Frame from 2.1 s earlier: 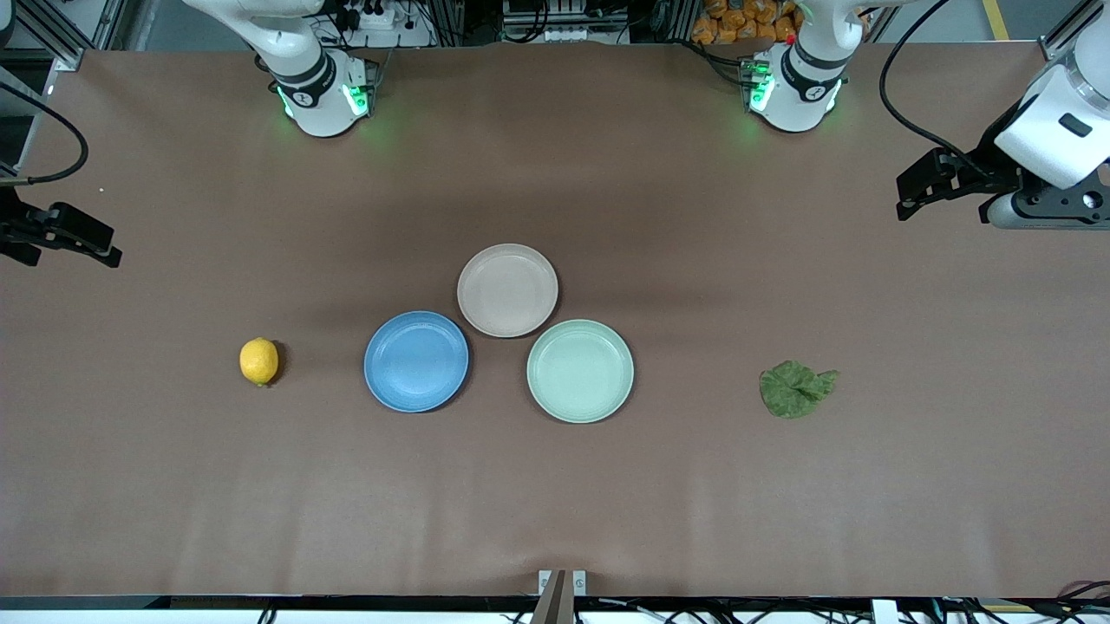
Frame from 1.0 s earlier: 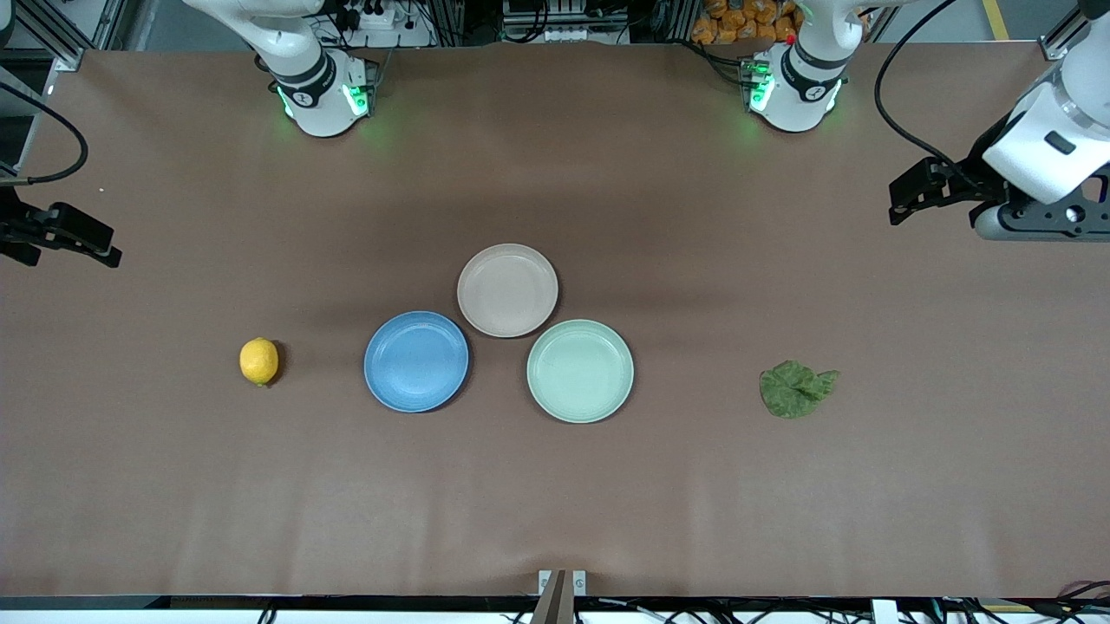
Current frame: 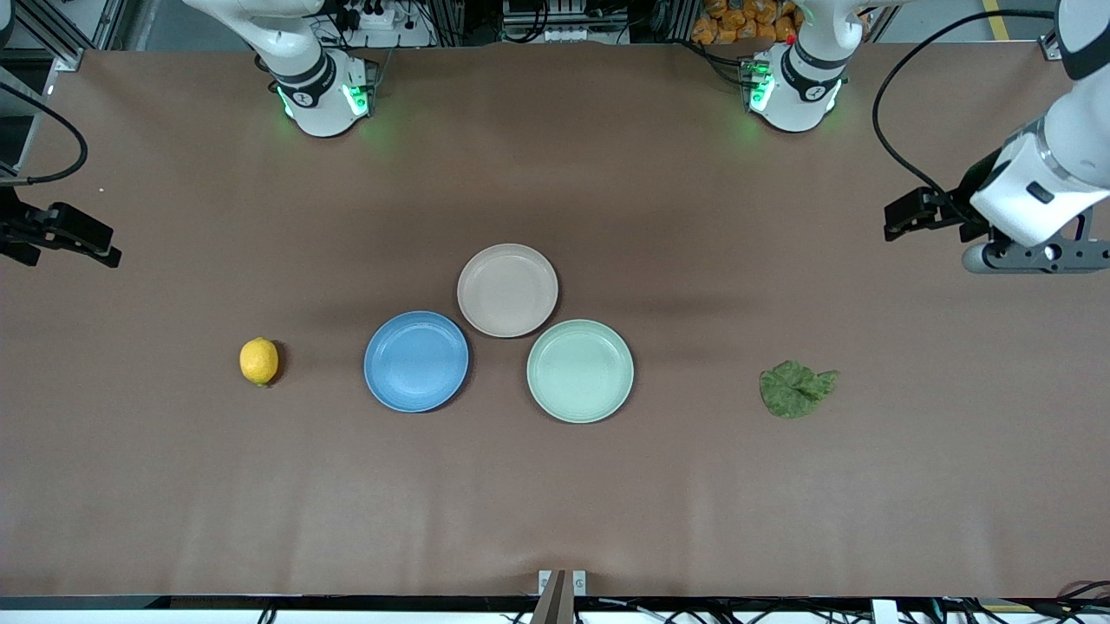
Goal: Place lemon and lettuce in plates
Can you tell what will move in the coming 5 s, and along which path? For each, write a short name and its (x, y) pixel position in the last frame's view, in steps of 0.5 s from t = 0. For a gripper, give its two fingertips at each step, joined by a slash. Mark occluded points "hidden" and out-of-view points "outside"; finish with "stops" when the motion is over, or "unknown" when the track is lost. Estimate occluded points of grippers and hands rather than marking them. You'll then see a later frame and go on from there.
robot's left gripper: (889, 235)/(958, 235) (879, 263)/(945, 262) (869, 293)/(930, 290) (852, 319)/(908, 309) (838, 350)/(888, 334) (831, 372)/(878, 350) (816, 381)/(860, 360) (804, 387)/(846, 366) (793, 388)/(833, 367) (781, 391)/(821, 369) (777, 396)/(816, 375)
robot's right gripper: (42, 259)/(116, 260) (44, 260)/(117, 261) (58, 262)/(129, 263) (93, 270)/(159, 270) (139, 296)/(197, 297) (156, 327)/(210, 329) (167, 337)/(218, 340) (188, 351)/(236, 354) (202, 358)/(248, 361) (217, 364)/(262, 367) (229, 366)/(272, 369)

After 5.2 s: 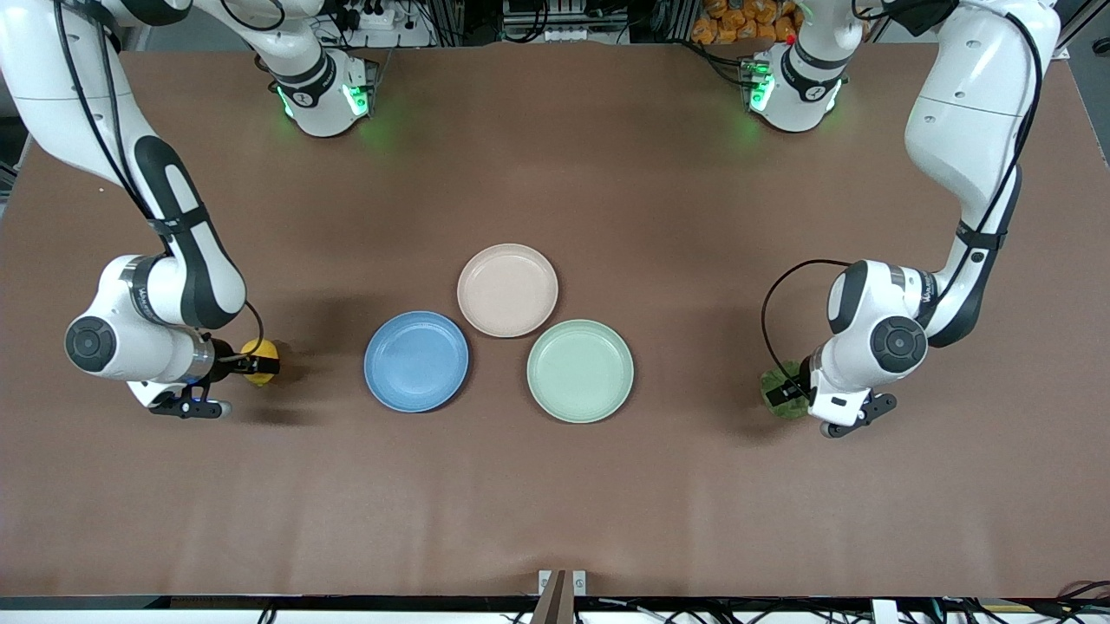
yellow lemon: (258, 361) (258, 361) (258, 360) (257, 359) (272, 361) (305, 364) (344, 363) (371, 363) (394, 364) (403, 364) (404, 367)
green lettuce leaf: (796, 388) (796, 388) (796, 388) (797, 391) (802, 395) (796, 395) (762, 384) (718, 368) (672, 351) (641, 338) (609, 319)
robot's left gripper: (776, 397)/(814, 376) (772, 400)/(810, 379) (773, 401)/(808, 381) (784, 399)/(793, 395) (797, 406)/(799, 405) (803, 405)/(805, 403) (765, 393)/(767, 392) (711, 374)/(712, 373) (670, 357)/(672, 356) (640, 343)/(642, 341) (606, 322)/(608, 320)
robot's right gripper: (232, 366)/(275, 368) (241, 365)/(275, 367) (245, 366)/(273, 368) (245, 363)/(273, 365) (254, 366)/(283, 367) (295, 373)/(325, 374) (332, 369)/(362, 370) (358, 364)/(388, 367) (382, 367)/(410, 371) (389, 366)/(417, 370) (381, 364)/(424, 371)

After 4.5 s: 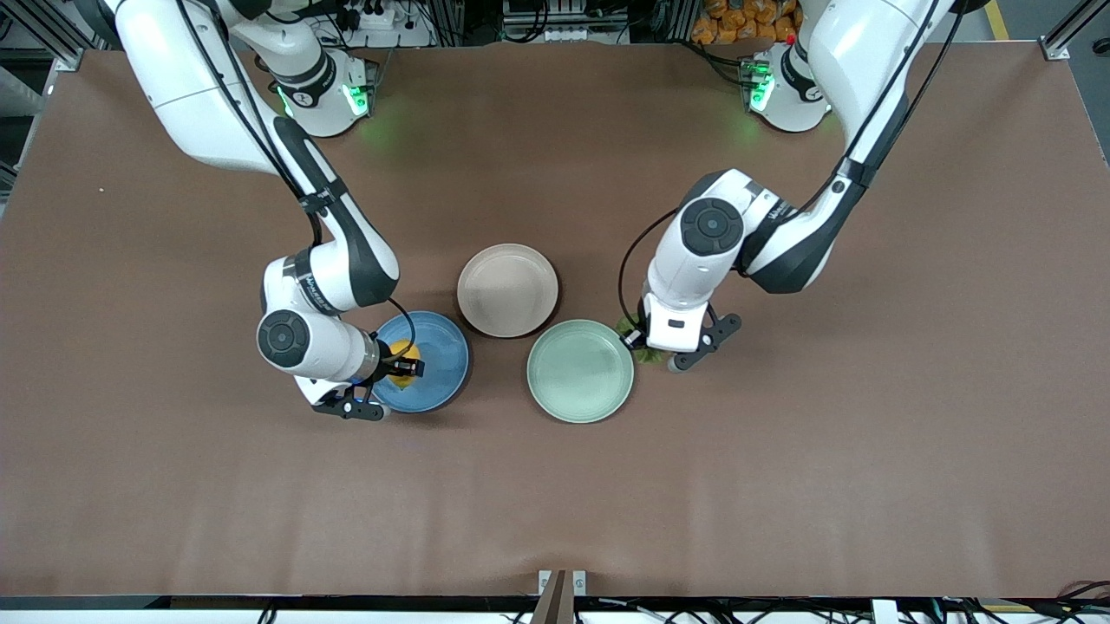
green lettuce leaf: (643, 340) (611, 320) (574, 299) (538, 281) (512, 272) (517, 282) (505, 288) stops
robot's left gripper: (642, 343)/(644, 342) (607, 323)/(609, 321) (574, 300)/(576, 299) (534, 284)/(536, 283) (507, 266)/(508, 266) (492, 276)/(521, 266) (499, 300)/(540, 283) (543, 328)/(586, 309) (614, 350)/(660, 328) (696, 384)/(740, 357) (795, 371)/(836, 333)
robot's right gripper: (388, 367)/(417, 370) (381, 364)/(424, 370) (373, 367)/(417, 375) (333, 375)/(378, 380) (289, 380)/(337, 382) (246, 374)/(297, 379) (216, 340)/(267, 348) (206, 320)/(255, 330) (216, 300)/(264, 309) (225, 275)/(274, 282) (221, 263)/(270, 270)

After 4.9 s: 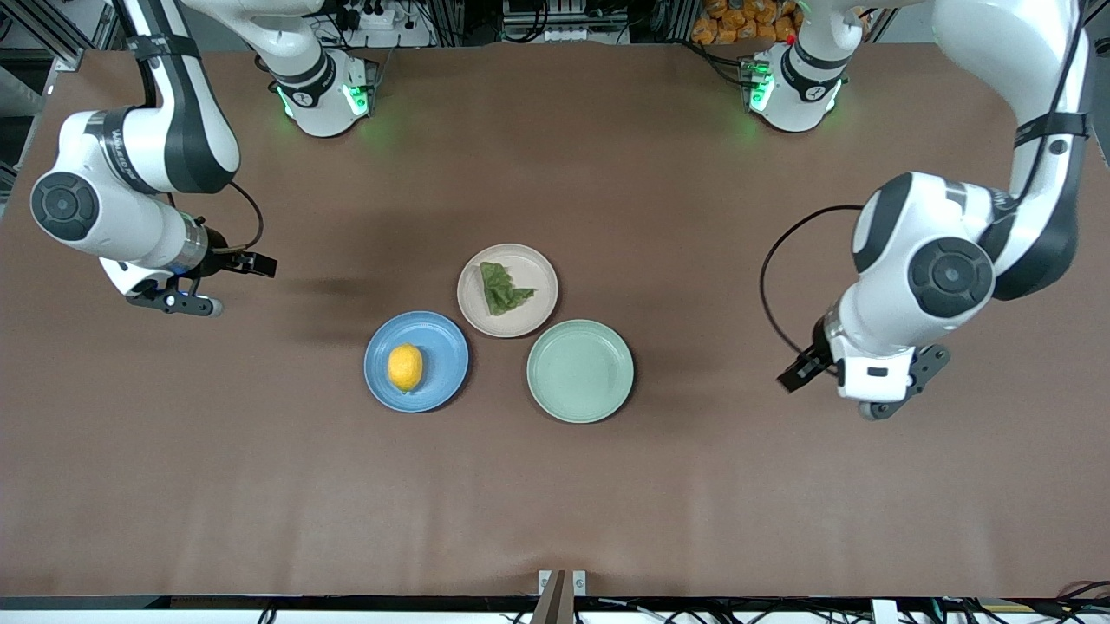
robot's left gripper: (789, 378)/(829, 340) (789, 307)/(830, 270) (807, 279)/(851, 243) (843, 278)/(903, 260) (854, 260)/(921, 256) (879, 225)/(950, 225) (920, 217)/(995, 216) (912, 214)/(989, 219) (910, 213)/(988, 218) stops
robot's right gripper: (221, 263)/(271, 271) (212, 260)/(263, 268) (202, 255)/(254, 263) (181, 257)/(234, 266) (129, 248)/(189, 259) (95, 265)/(159, 277) (67, 266)/(134, 280) (35, 273)/(105, 286) (14, 253)/(88, 264) (19, 246)/(87, 256) (40, 245)/(108, 254)

